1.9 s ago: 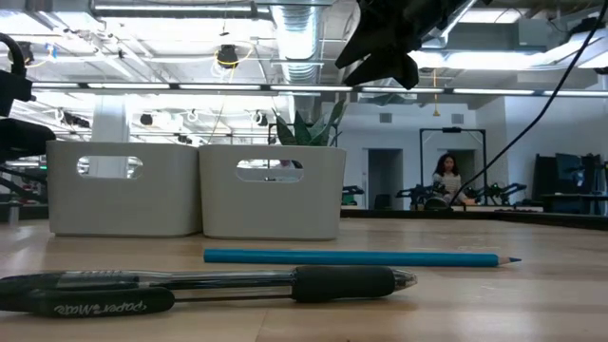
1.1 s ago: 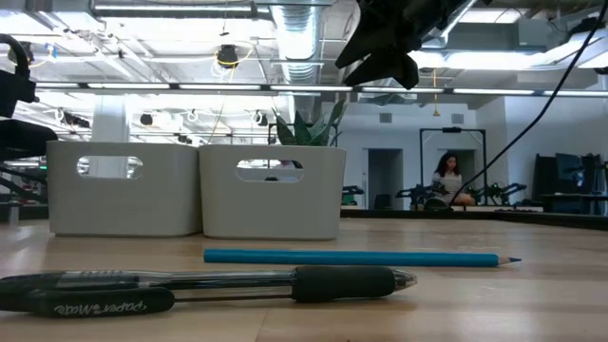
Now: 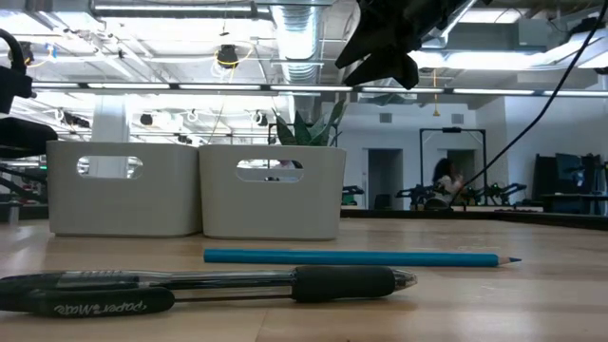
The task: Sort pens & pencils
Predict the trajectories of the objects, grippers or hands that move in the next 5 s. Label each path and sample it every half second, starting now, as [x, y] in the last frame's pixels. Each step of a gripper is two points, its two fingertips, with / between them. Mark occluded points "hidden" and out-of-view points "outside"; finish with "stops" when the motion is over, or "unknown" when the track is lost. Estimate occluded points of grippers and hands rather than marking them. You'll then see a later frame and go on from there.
dark green pencil: hidden [9, 247] [11, 246] hidden hidden [99, 77] [120, 120] [122, 166] hidden hidden hidden
robot's left gripper: outside outside outside outside outside [112, 82]/[112, 81] [138, 118]/[139, 117] [130, 179]/[131, 179] [125, 207]/[128, 206] [150, 196]/[153, 195] [176, 121]/[178, 117]

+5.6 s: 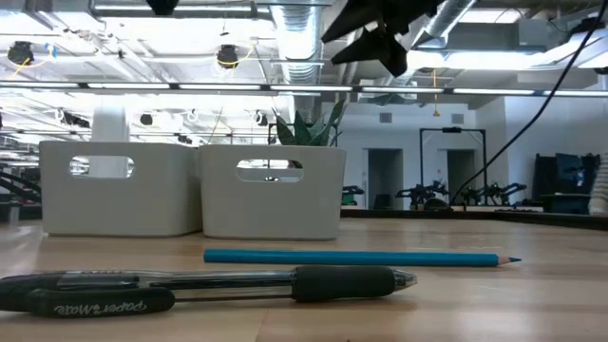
robot's left gripper: outside outside outside outside outside outside [6, 102]/outside [15, 103]/[4, 96] [33, 109]/[24, 103] [33, 113]/[24, 107] [42, 113]/[33, 108]
robot's right gripper: [323, 41]/[332, 64] [322, 22]/[330, 48] outside/[324, 13] outside outside outside/[312, 20] [374, 31]/[363, 79] [415, 73]/[400, 107] [439, 139]/[416, 165] [474, 275]/[443, 267] [429, 263]/[406, 262]

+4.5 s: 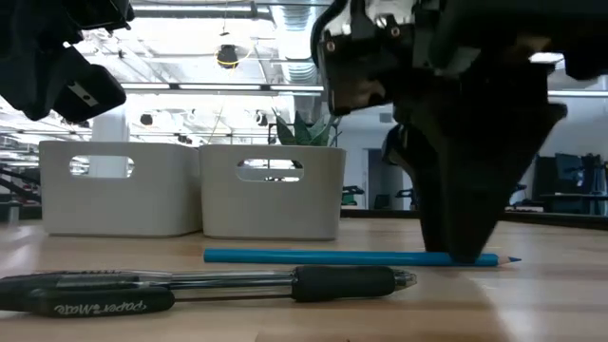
blue pencil: [359, 257] [360, 259] [362, 259] [363, 259] [364, 259] [364, 259] [364, 259] [352, 258] [352, 256] [335, 246] [299, 231]
robot's right gripper: [474, 275]/[443, 267] [429, 263]/[406, 262] [454, 287]/[430, 274] [470, 316]/[440, 296] [455, 312]/[429, 291] [452, 311]/[427, 290] [431, 306]/[412, 285] [430, 302]/[418, 288] [425, 298]/[421, 293] [407, 284]/[403, 280] [355, 247]/[354, 245]

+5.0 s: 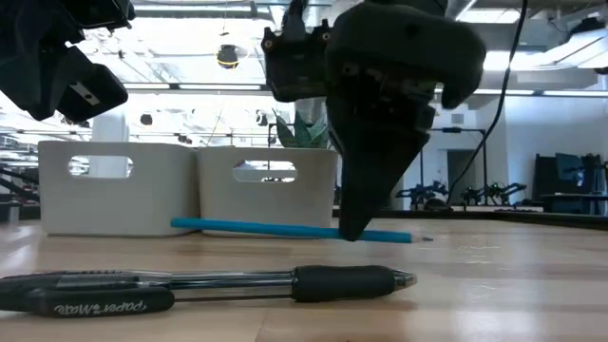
blue pencil: [299, 231] [300, 189] [294, 115] [283, 75] [279, 67] [265, 60] [245, 52] [241, 51] stops
robot's left gripper: [39, 113]/[30, 108] [36, 118]/[27, 112] [37, 114]/[27, 109] [98, 97]/[80, 85] [159, 75]/[128, 47] [171, 72]/[142, 45] [195, 58]/[173, 27] [193, 47]/[182, 31] [185, 44]/[183, 41] stops
robot's right gripper: [355, 247]/[354, 245] [354, 201]/[352, 200] [358, 124]/[356, 126] [320, 71]/[319, 75] [321, 73]/[320, 77] [289, 58]/[290, 63] [285, 59]/[285, 64] [284, 61]/[285, 65] [283, 60]/[284, 64] [279, 59]/[280, 63] [278, 58]/[279, 63]

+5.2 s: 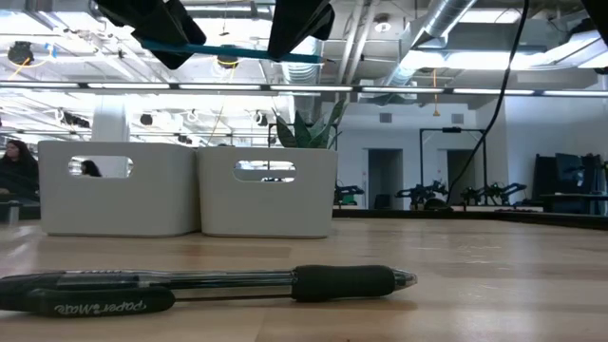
blue pencil: [236, 52] [230, 50] [226, 48] [223, 48] [222, 48] [222, 48] [222, 48] [214, 53] [195, 68] [175, 82] [161, 91]
robot's left gripper: [183, 49]/[179, 45] [182, 54]/[174, 45] [185, 57]/[179, 48] [182, 57]/[178, 52] [178, 54]/[178, 54] [179, 55]/[179, 54] [180, 56]/[180, 55] [180, 56]/[180, 56] [176, 84]/[176, 83] [163, 95]/[164, 95] [141, 88]/[141, 88]
robot's right gripper: [277, 58]/[278, 62] [277, 58]/[278, 62] [267, 53]/[269, 58] [263, 52]/[265, 57] [263, 52]/[265, 57] [264, 52]/[265, 57] [264, 52]/[265, 57] [262, 48]/[266, 61] [291, 23]/[298, 40] [334, 10]/[339, 21] [359, 53]/[364, 56]

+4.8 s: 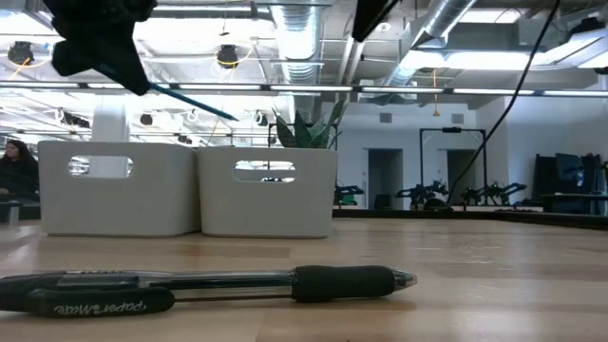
blue pencil: [163, 91] [157, 97] [145, 134] [138, 171] hidden hidden hidden hidden hidden hidden hidden
robot's left gripper: [146, 92]/[146, 92] [139, 100]/[139, 100] [129, 133]/[129, 133] [133, 169]/[134, 169] [135, 174]/[139, 172] [178, 105]/[181, 101] outside outside outside [203, 32]/[200, 26] [195, 45]/[192, 40]
robot's right gripper: [356, 40]/[360, 43] [362, 49]/[371, 58] [366, 57]/[377, 66] [362, 64]/[372, 72] [362, 65]/[373, 72] [362, 65]/[373, 72] [361, 59]/[368, 70] outside/[342, 12] outside outside [343, 43]/[329, 80]

